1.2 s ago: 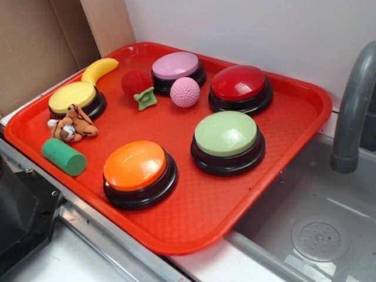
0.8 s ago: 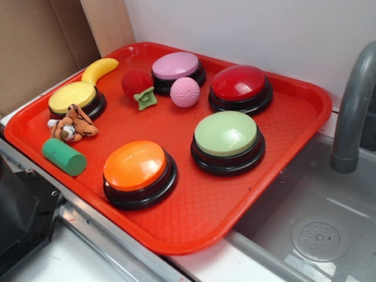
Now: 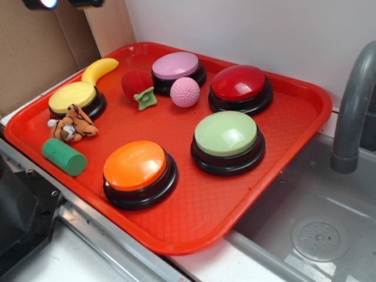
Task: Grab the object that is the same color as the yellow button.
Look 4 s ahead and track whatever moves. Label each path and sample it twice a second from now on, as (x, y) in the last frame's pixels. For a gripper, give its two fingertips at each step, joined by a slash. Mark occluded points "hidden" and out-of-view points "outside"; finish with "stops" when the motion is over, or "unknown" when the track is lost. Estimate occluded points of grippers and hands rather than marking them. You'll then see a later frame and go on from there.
yellow toy banana: (98, 69) (98, 69) (98, 69) (98, 69) (94, 71) (97, 71) (104, 52) (109, 37) (107, 51)
robot's right gripper: (53, 19)/(90, 17) (70, 43)/(109, 38) (71, 72)/(108, 65) (76, 88)/(110, 81) (84, 88)/(105, 83) (90, 87)/(110, 83) (87, 61)/(108, 60) (90, 50)/(111, 49) (82, 76)/(99, 79)

